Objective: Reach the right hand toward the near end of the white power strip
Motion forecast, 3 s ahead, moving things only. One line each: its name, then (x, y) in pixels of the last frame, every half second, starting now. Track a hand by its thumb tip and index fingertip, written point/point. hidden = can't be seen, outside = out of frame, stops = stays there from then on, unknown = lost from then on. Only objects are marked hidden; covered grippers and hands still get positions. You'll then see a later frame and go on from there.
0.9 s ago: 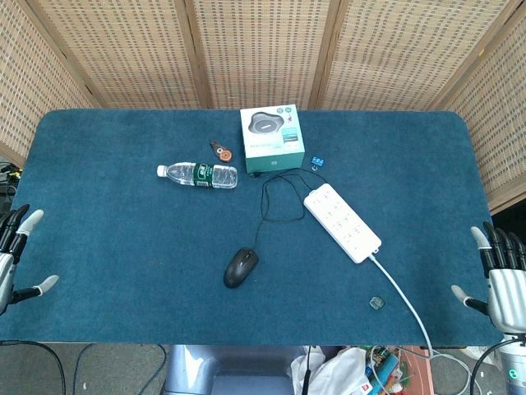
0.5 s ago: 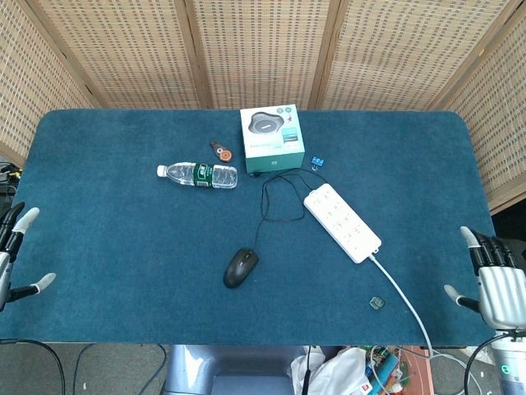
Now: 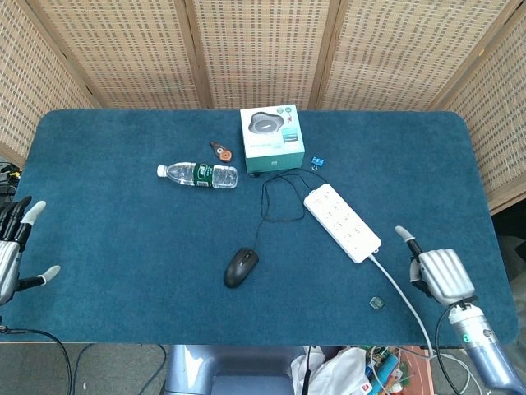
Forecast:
right robot hand: (413, 263)/(397, 228) (376, 258)/(358, 240) (375, 255)/(359, 241) (378, 256)/(362, 242) (379, 256)/(364, 243) (378, 255)/(363, 243) (378, 252)/(362, 238)

